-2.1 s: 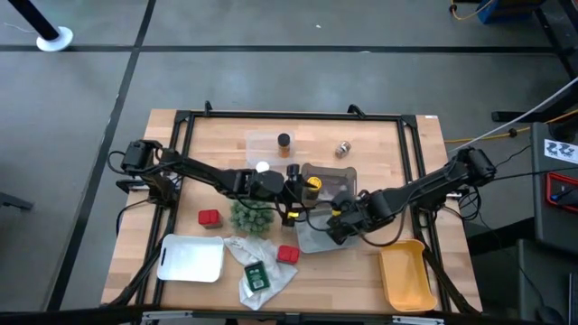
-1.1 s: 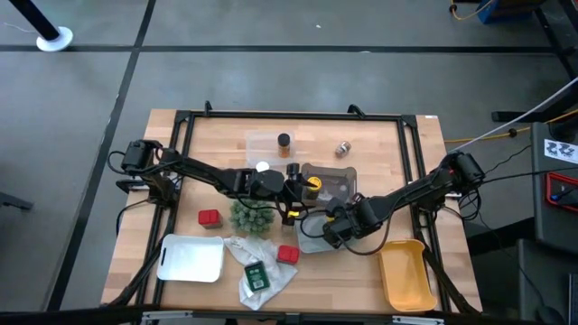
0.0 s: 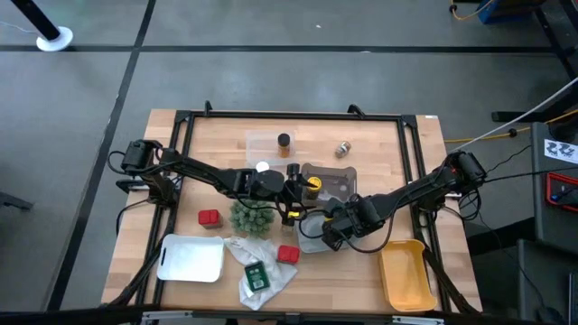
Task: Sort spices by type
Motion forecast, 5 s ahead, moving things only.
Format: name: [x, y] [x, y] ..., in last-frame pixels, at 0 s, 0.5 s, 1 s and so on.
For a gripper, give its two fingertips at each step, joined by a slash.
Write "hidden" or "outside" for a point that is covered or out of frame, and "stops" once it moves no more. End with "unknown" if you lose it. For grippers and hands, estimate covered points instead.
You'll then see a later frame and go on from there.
purple spice jar with black lid: [333, 208] [333, 212] [333, 220] [346, 223] [358, 221] [348, 214] stops
robot's left gripper: [317, 188]/[315, 207] [317, 189]/[315, 207] [317, 189]/[315, 207] [313, 187]/[312, 205] [312, 186]/[310, 205] [311, 187]/[310, 205] [310, 187]/[309, 205] [310, 187]/[309, 205] [310, 187]/[309, 205] [311, 187]/[309, 205] [305, 174]/[305, 193]
robot's right gripper: [330, 228]/[339, 216] [340, 225]/[348, 211] [365, 225]/[371, 211] [372, 218]/[379, 203] [366, 223]/[372, 210] [363, 227]/[368, 214] stops

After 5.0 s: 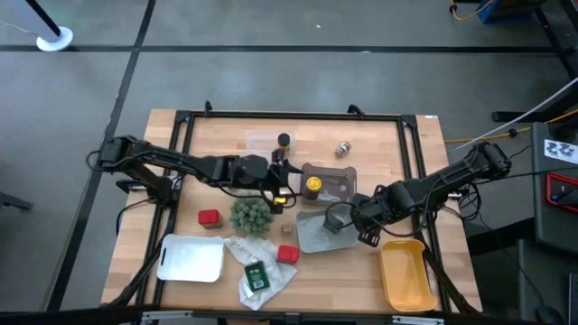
purple spice jar with black lid: [344, 214] [350, 195] [328, 147] [309, 145] [298, 144] [291, 144] [287, 144] [288, 147] stops
robot's left gripper: [305, 174]/[305, 193] [285, 148]/[287, 166] [277, 125]/[282, 142] [269, 110]/[276, 125] [267, 110]/[275, 124] [267, 116]/[275, 129] [269, 121]/[277, 133] [269, 121]/[276, 133] [270, 122]/[277, 134] [268, 121]/[275, 134] [252, 119]/[260, 131]
robot's right gripper: [365, 225]/[370, 214] [355, 195]/[359, 183] [330, 149]/[334, 137] [306, 144]/[308, 133] [303, 147]/[304, 136] [296, 150]/[297, 139] [294, 146]/[295, 135] [294, 151]/[295, 141] [294, 152]/[295, 139] [303, 149]/[304, 135] [322, 142]/[323, 127]

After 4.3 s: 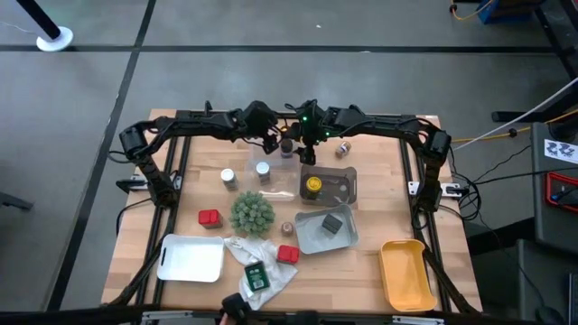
robot's left gripper: [271, 123]/[277, 135] [261, 118]/[268, 131] [237, 140]/[244, 153] [223, 162]/[227, 176] [222, 163]/[225, 178] [224, 167]/[228, 181] [228, 168]/[233, 181] [227, 170]/[230, 179] [226, 156]/[230, 166] [238, 155]/[242, 165] [247, 166]/[250, 177]
robot's right gripper: [294, 152]/[295, 138] [316, 143]/[317, 129] [328, 140]/[328, 126] [330, 141]/[330, 127] [331, 142]/[332, 128] [331, 142]/[331, 128] [332, 142]/[332, 127] [339, 139]/[340, 124] [347, 128]/[349, 114] [353, 117]/[357, 104] [351, 116]/[355, 103]

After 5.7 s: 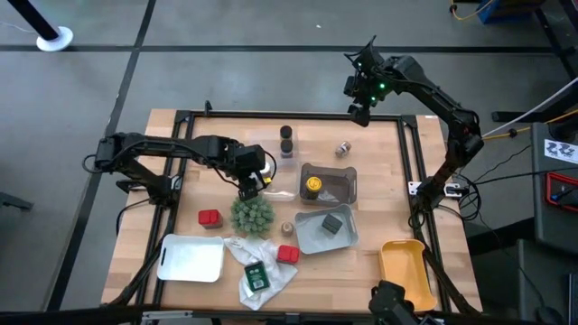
robot's left gripper: [252, 172]/[255, 183] [249, 176]/[252, 186] [249, 176]/[252, 187] [250, 174]/[254, 188] [243, 169]/[246, 184] [214, 186]/[219, 200] [204, 207]/[208, 223] [205, 210]/[208, 224] [210, 211]/[213, 224] [207, 210]/[209, 222] [200, 207]/[204, 219]

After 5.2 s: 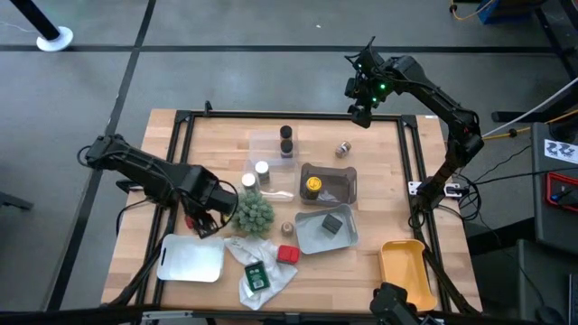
red-lidded spice tin: [196, 220] [199, 248] [202, 255] stops
robot's left gripper: [194, 213]/[200, 224] [196, 244]/[205, 253] [197, 249]/[210, 253] [198, 250]/[215, 254] [200, 247]/[216, 253] [252, 215]/[259, 224] [281, 199]/[283, 216] [286, 222]/[285, 239] [289, 236]/[288, 252] [287, 242]/[286, 259] [288, 245]/[286, 262]

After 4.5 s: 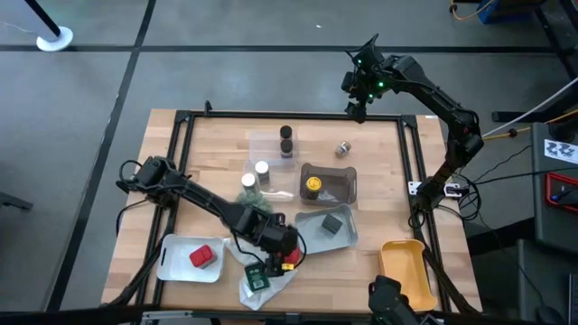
red-lidded spice tin: [289, 255] [289, 255] [287, 258] [288, 260] [289, 262] [289, 263] [289, 264] [289, 262] [277, 254] [266, 246] [248, 242]
robot's left gripper: [287, 242]/[286, 259] [288, 245]/[286, 262] [290, 247]/[287, 264] [289, 248]/[287, 265] [288, 249]/[286, 267] [289, 249]/[287, 267] [289, 253]/[286, 270] [288, 250]/[286, 267] [287, 253]/[286, 266] [281, 248]/[281, 262] [239, 239]/[245, 251]

